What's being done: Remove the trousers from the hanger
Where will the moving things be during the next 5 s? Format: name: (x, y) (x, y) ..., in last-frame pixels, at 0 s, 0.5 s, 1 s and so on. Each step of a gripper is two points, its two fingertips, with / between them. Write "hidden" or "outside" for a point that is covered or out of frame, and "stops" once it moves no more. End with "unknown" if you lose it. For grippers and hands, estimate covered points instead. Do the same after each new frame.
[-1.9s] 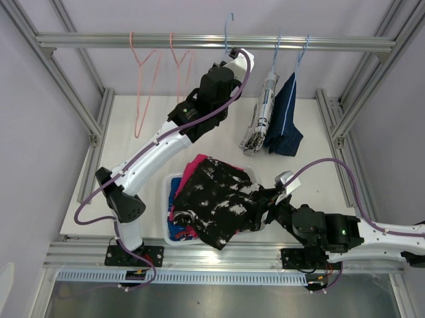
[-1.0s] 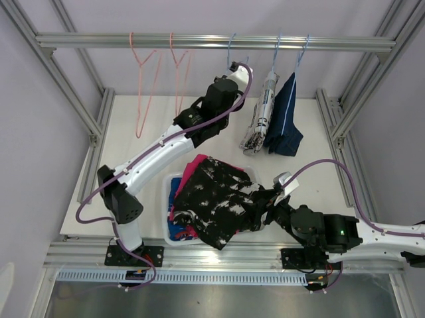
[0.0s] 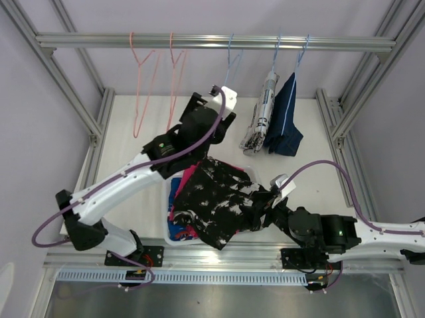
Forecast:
newspaper-print trousers: (260, 116) (260, 116) (260, 116) (260, 116) (260, 116) (260, 116) (260, 117) (260, 121) (261, 122) (261, 123) (257, 131)
robot's left gripper: (196, 107)/(217, 118) (199, 94)/(227, 109) (248, 106)/(269, 121) (253, 93)/(272, 103) (256, 87)/(274, 96) (267, 92)/(281, 99) (275, 95)/(282, 97) (278, 96)/(281, 97) (280, 96)/(280, 96) (280, 93)/(280, 93) (279, 84)/(279, 84)
robot's right gripper: (240, 205)/(256, 194) (244, 204)/(261, 193) (277, 186)/(298, 180) (283, 186)/(304, 181) (281, 186)/(302, 181) (280, 186)/(302, 180) (277, 187)/(300, 181) stops

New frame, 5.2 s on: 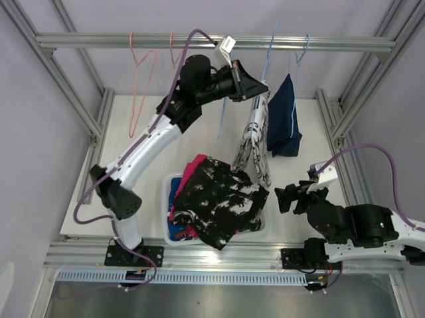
light blue wire hanger: (262, 86) (238, 109) (226, 124) (221, 128) (217, 130) (216, 135) (217, 138) (216, 139) (219, 144) (216, 154) (209, 169)
newspaper-print trousers: (254, 137) (222, 161) (214, 176) (217, 178) (218, 177) (222, 179) (224, 180) (224, 180) (226, 180) (234, 177) (248, 169)
robot's left gripper: (268, 88)/(268, 88) (233, 111)/(233, 111) (220, 135)/(220, 135) (224, 121)/(224, 121) (223, 128)/(223, 128) (218, 131)/(218, 131) (217, 135)/(217, 135) (216, 137)/(216, 137) (214, 142)/(214, 142) (220, 156)/(220, 156) (218, 169)/(218, 169)
robot's right gripper: (276, 188)/(299, 181) (276, 189)/(299, 181) (264, 191)/(287, 182) (248, 185)/(273, 175) (229, 194)/(256, 181) (222, 208)/(249, 192) (224, 195)/(252, 183) (219, 189)/(247, 178) (223, 185)/(237, 179) (235, 175)/(237, 174) (242, 159)/(245, 158)

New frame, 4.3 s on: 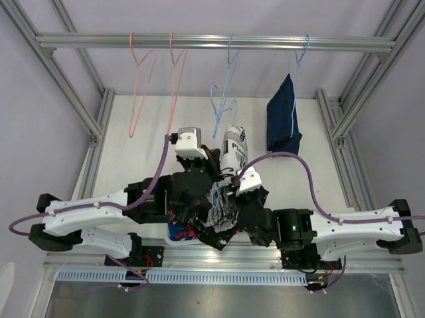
light blue wire hanger: (220, 147) (213, 162) (206, 176) (196, 185) (183, 182) (180, 182) (170, 178) (167, 177) (163, 176) (165, 176) (167, 177)
newspaper-print trousers: (227, 180) (241, 172) (256, 165) (265, 165) (266, 180) (256, 188) (243, 192) (233, 190) (224, 190) (222, 191) (221, 192)
black and white tie-dye trousers: (218, 201) (218, 201) (218, 201) (218, 201) (218, 201) (218, 201) (218, 201) (215, 200) (210, 200) stops
robot's left gripper: (217, 149)/(217, 149) (222, 164)/(222, 164) (210, 175)/(210, 175) (191, 187)/(191, 187) (171, 183)/(171, 183) (171, 185)/(171, 185) (160, 177)/(160, 177) (159, 178)/(159, 178) (157, 177)/(157, 177) (159, 176)/(159, 176) (163, 178)/(163, 178)
robot's right gripper: (233, 177)/(239, 175) (234, 168)/(237, 168) (259, 151)/(262, 150) (282, 147)/(284, 147) (275, 168)/(277, 167) (249, 177)/(251, 177) (220, 184)/(222, 183) (203, 186)/(205, 185) (181, 201)/(197, 191) (180, 212)/(187, 206) (195, 210)/(196, 209)

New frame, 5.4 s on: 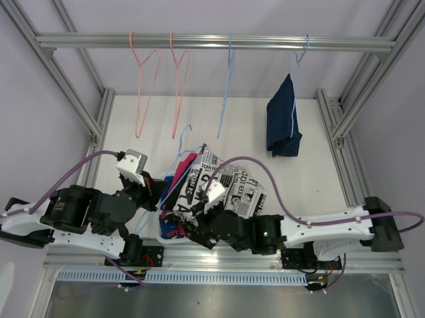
light blue wire hanger: (170, 180) (173, 185) (171, 168) (161, 124) (237, 134) (253, 131) (263, 103) (258, 86) (257, 81) (262, 86) (262, 87)
robot's left gripper: (167, 181)/(167, 181) (172, 188)/(172, 188) (167, 173)/(167, 173) (151, 135)/(151, 135) (222, 136)/(222, 136) (248, 131)/(248, 131) (259, 97)/(259, 97) (254, 83)/(254, 83) (255, 79)/(255, 79) (258, 86)/(258, 86) (255, 96)/(256, 96)
robot's right gripper: (192, 206)/(193, 205) (219, 193)/(220, 193) (219, 196)/(219, 196) (245, 181)/(246, 181) (269, 183)/(270, 183) (280, 190)/(281, 189) (283, 193)/(284, 192) (282, 195)/(283, 195) stops

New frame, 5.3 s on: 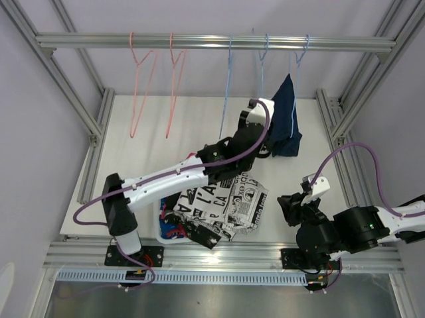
robot's left gripper: (252, 124)/(265, 128) (233, 135)/(255, 145) (239, 96)/(268, 113) (281, 68)/(304, 83) (292, 91)/(310, 100) (291, 91)/(310, 99) (297, 88)/(312, 92) (301, 86)/(314, 90) (306, 88)/(313, 90) (307, 89)/(311, 90) (306, 90)/(306, 90)
robot's right gripper: (278, 197)/(281, 196) (275, 199)/(281, 197) (274, 201)/(289, 195) stops

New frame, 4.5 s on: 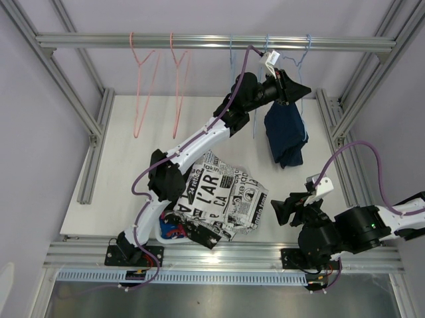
light blue wire hanger: (296, 89) (294, 88) (304, 91) (307, 99) (291, 112) (251, 115) (212, 134) (198, 123) (185, 112) (184, 110) (185, 108)
dark blue jeans: (286, 126) (283, 122) (285, 123) (292, 135) (272, 153) (230, 176) (208, 192) (203, 182) (198, 173) stops
robot's left gripper: (307, 89)/(311, 90) (306, 90)/(306, 90) (310, 96)/(310, 96) (315, 101)/(315, 101) (293, 116)/(293, 116) (236, 121)/(236, 121) (194, 138)/(194, 138) (186, 132)/(186, 132) (182, 107)/(182, 107) (181, 102)/(181, 102) (183, 103)/(183, 103)
robot's right gripper: (272, 200)/(290, 193) (271, 200)/(289, 193) (269, 201)/(287, 194) (266, 204)/(285, 195) (251, 221)/(266, 205) (238, 250)/(246, 225) (228, 251)/(239, 226) (215, 235)/(233, 213) (193, 210)/(221, 194) (184, 189)/(212, 176) (184, 175)/(211, 163)

